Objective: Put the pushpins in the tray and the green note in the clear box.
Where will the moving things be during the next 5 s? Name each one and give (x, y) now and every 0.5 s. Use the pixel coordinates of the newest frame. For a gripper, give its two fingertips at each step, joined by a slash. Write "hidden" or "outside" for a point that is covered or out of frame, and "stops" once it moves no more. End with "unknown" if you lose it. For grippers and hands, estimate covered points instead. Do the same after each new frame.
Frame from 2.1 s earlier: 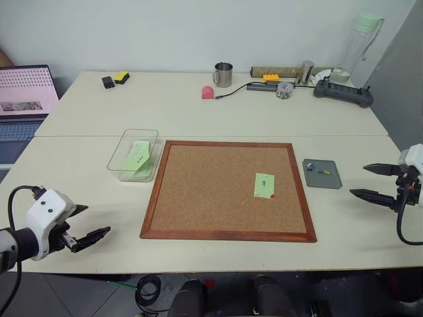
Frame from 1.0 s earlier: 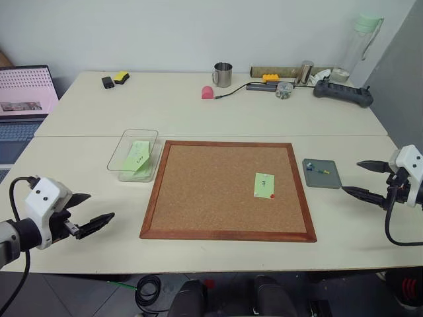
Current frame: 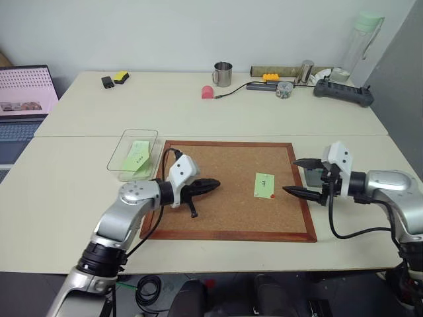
white pushpin: (267, 176) (267, 176) (267, 176) (267, 176) (266, 171) (285, 170) (307, 172) (329, 173) hidden hidden (329, 173)
left gripper: (220, 184)/(219, 182) (227, 189)/(226, 187) stops
right gripper: (282, 188)/(293, 162) (265, 185)/(275, 162) (262, 181)/(267, 169) (264, 176)/(265, 174) (263, 170)/(264, 168) (278, 171)/(282, 166) (295, 174)/(303, 166) (313, 178)/(325, 166) (294, 185)/(301, 175) (281, 191)/(285, 185) (271, 193)/(272, 191)

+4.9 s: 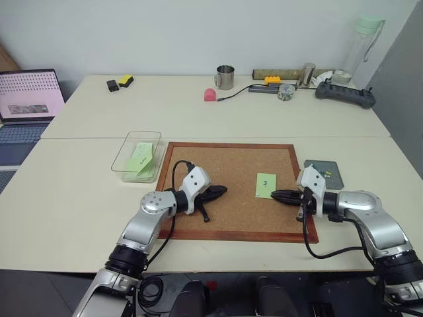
green note: (266, 186) (266, 186) (266, 186) (266, 186) (266, 186) (266, 186) (265, 185) (263, 174) (260, 168) (254, 164) (249, 163)
red pushpin: (274, 197) (276, 182) (321, 176) hidden hidden (320, 177) (320, 177) (319, 176) hidden hidden hidden
clear pushpin: (258, 195) (258, 195) (258, 195) (258, 195) (258, 195) (258, 195) (258, 194) (254, 187) (254, 187) (249, 185) (245, 185)
left gripper: (227, 190)/(226, 188) (227, 190)/(225, 188) (227, 190)/(225, 188) (227, 190)/(225, 188) (227, 190)/(226, 188) (227, 190)/(226, 188) (227, 190)/(226, 188) (229, 188)/(227, 186) (238, 180)/(232, 175) (252, 170)/(240, 167) (256, 168)/(239, 166)
right gripper: (270, 195)/(272, 193) (274, 181)/(275, 179) (319, 174)/(320, 172) (307, 172)/(323, 162) (283, 181)/(293, 170) (262, 191)/(266, 185) (254, 194)/(255, 192) (252, 188)/(252, 185) (251, 187)/(252, 185) (247, 186)/(247, 183) (242, 186)/(242, 183)

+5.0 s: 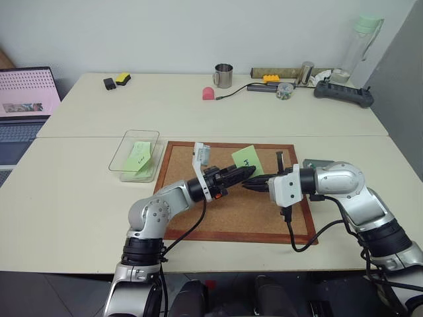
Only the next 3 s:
green note: (249, 163) (250, 164) (245, 165) (240, 164) (237, 162) (199, 148) (124, 128)
clear pushpin: (245, 185) (242, 185) (261, 183) (295, 179) hidden hidden (330, 182)
left gripper: (256, 168)/(239, 166) (254, 167)/(250, 166) (248, 165)/(246, 163) (243, 161)/(241, 160) (241, 158)/(239, 157) (202, 143)/(201, 142) (127, 124)/(125, 122)
right gripper: (242, 186)/(242, 183) (240, 187)/(240, 183) (258, 184)/(259, 181) (293, 179)/(294, 176) (312, 179)/(321, 170) (297, 166)/(310, 143) (270, 153)/(277, 123)

